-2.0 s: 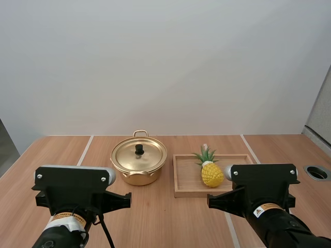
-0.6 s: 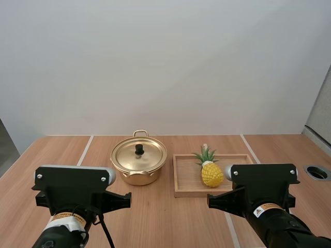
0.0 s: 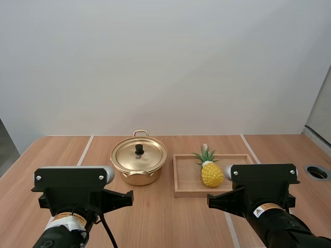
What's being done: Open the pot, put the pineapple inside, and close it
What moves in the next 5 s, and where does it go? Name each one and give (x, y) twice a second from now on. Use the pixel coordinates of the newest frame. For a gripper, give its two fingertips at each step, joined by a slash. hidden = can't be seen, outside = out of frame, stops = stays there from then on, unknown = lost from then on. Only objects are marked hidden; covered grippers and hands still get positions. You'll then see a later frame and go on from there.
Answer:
robot's left gripper: (101, 177)/(101, 177) (101, 177)/(101, 177) (101, 177)/(101, 177) (101, 177)/(101, 177) (99, 171)/(99, 171) (89, 130)/(89, 130) (81, 110)/(81, 110) (74, 99)/(74, 99) (56, 126)/(94, 138) (64, 117)/(104, 133) (127, 127)/(148, 145)
robot's right gripper: (237, 186)/(237, 186) (237, 186)/(237, 186) (237, 186)/(237, 186) (237, 186)/(237, 186) (237, 186)/(237, 186) (233, 185)/(233, 185) (233, 185)/(233, 185) (237, 177)/(237, 177) (227, 166)/(257, 161) (244, 117)/(284, 108) (243, 130)/(280, 118)

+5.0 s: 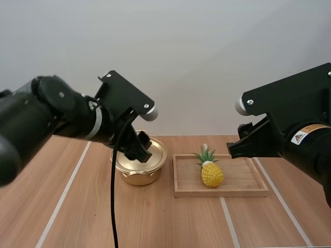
gold pot lid with black knob: (139, 154) (139, 154) (139, 154) (139, 154) (139, 154) (139, 154) (139, 154) (140, 153) (147, 89) hidden hidden
robot's left gripper: (127, 127)/(148, 145) (138, 109)/(154, 121) (128, 128)/(140, 140) (130, 137)/(141, 149) (135, 141)/(145, 152) (136, 145)/(146, 155) (136, 146)/(146, 156) (139, 147)/(144, 151) (145, 84)/(151, 88) outside outside
robot's right gripper: (243, 130)/(280, 118) (240, 143)/(276, 132) (241, 145)/(278, 134) (241, 149)/(277, 138) (241, 152)/(277, 141) (241, 153)/(277, 142) (241, 154)/(277, 142) (241, 156)/(277, 144) (236, 153)/(272, 142) (220, 139)/(250, 129) (205, 156)/(228, 152)

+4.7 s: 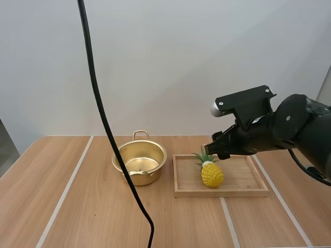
toy pineapple: (210, 168) (210, 168) (210, 168) (211, 168) (212, 153) (210, 107) (195, 85) (165, 119) (147, 141) (145, 147) (144, 151)
robot's right gripper: (214, 147)/(241, 139) (202, 150)/(225, 147) (200, 163)/(221, 160) (200, 175)/(220, 173) (203, 180)/(220, 176) (199, 114)/(218, 110) (185, 86)/(204, 79) (157, 125)/(169, 116) (143, 159)/(151, 148) (141, 160)/(151, 149) (142, 164)/(153, 155)

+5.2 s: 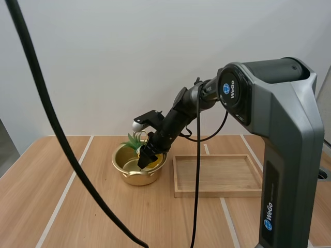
gold pot lid with black knob: hidden hidden hidden (108, 0) (120, 72) (131, 126) (136, 141) (140, 154) stops
toy pineapple: (144, 153) (141, 162) (141, 162) (141, 162) (141, 162) (141, 162) hidden hidden hidden hidden hidden
robot's left gripper: outside outside outside outside (117, 63)/(126, 68) (131, 118)/(137, 123) (137, 145)/(142, 150) (139, 150)/(145, 153) (136, 150)/(148, 160) (108, 23)/(136, 30) outside
robot's right gripper: (141, 166)/(153, 157) (138, 148)/(150, 137) (173, 85)/(191, 75) outside outside outside outside outside outside (232, 26)/(270, 13) (248, 17)/(288, 18)

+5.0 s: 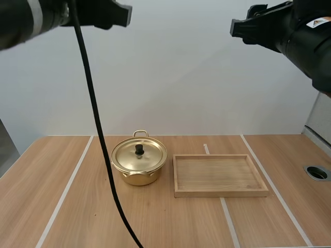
robot's left gripper: outside (40, 14)/(100, 24) (70, 93)/(113, 101) (82, 147)/(117, 151) (93, 165)/(125, 168) (99, 174)/(130, 180) (99, 175)/(130, 180) (95, 175)/(126, 182) (106, 179)/(109, 179) (94, 179)/(94, 179) (93, 179)/(93, 179)
robot's right gripper: (248, 17)/(288, 18) (238, 29)/(279, 25) (239, 75)/(282, 66) (230, 159)/(263, 155) (205, 180)/(235, 174) (216, 184)/(246, 182) (209, 185)/(238, 178) (213, 181)/(243, 175) (220, 187)/(248, 182) (233, 185)/(233, 185) (234, 185)/(234, 185)

